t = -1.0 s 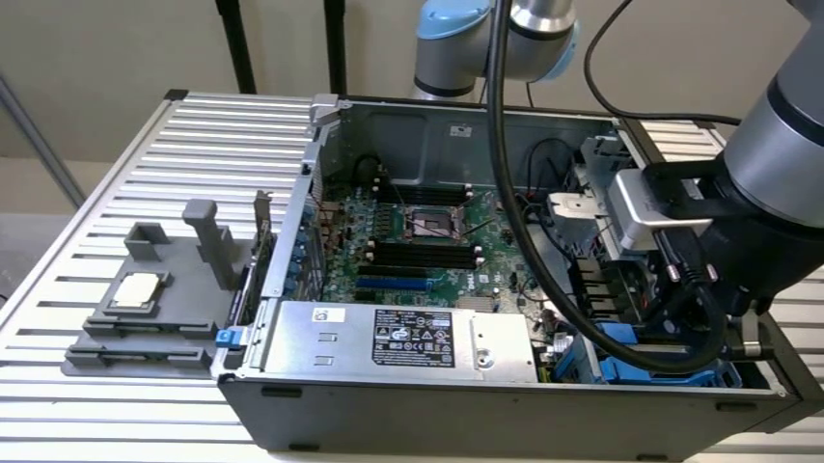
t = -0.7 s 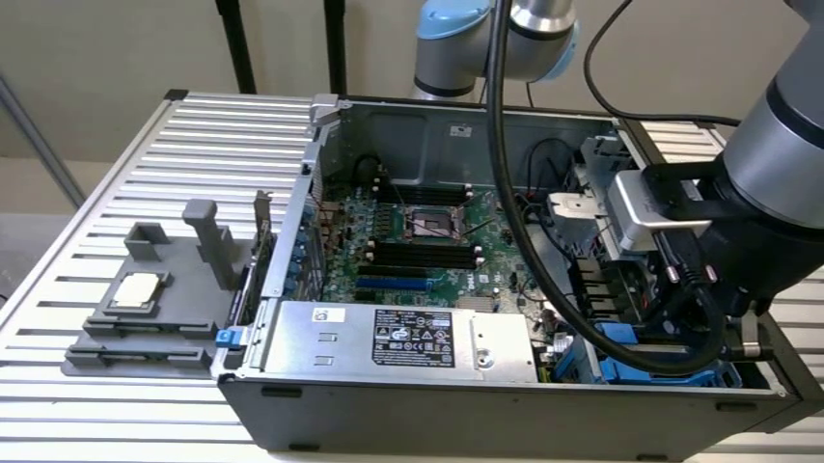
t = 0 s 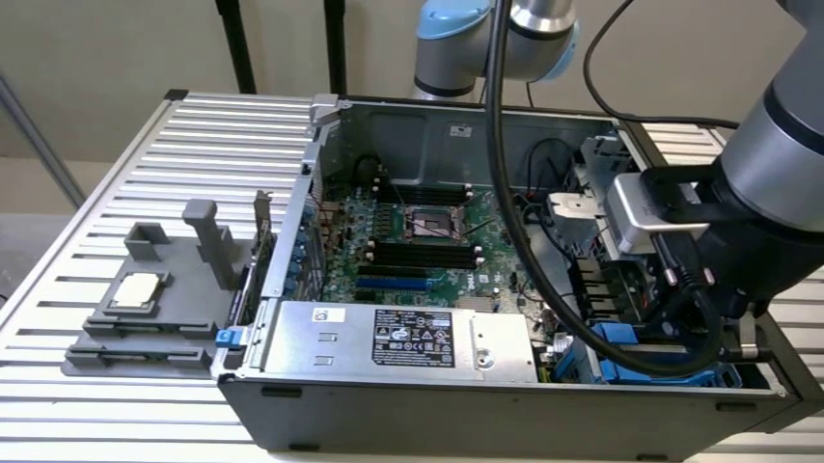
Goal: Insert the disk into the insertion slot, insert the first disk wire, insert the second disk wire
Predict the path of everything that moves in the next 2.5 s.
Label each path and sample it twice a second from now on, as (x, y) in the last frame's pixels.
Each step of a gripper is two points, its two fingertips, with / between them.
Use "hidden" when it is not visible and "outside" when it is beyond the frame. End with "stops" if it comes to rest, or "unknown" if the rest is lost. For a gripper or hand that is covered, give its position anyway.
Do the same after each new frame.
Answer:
gripper: (656, 324)/(659, 331) (655, 325)/(658, 332) (654, 325)/(657, 334) (656, 317)/(662, 333) (660, 312)/(667, 328) (642, 313)/(648, 330)

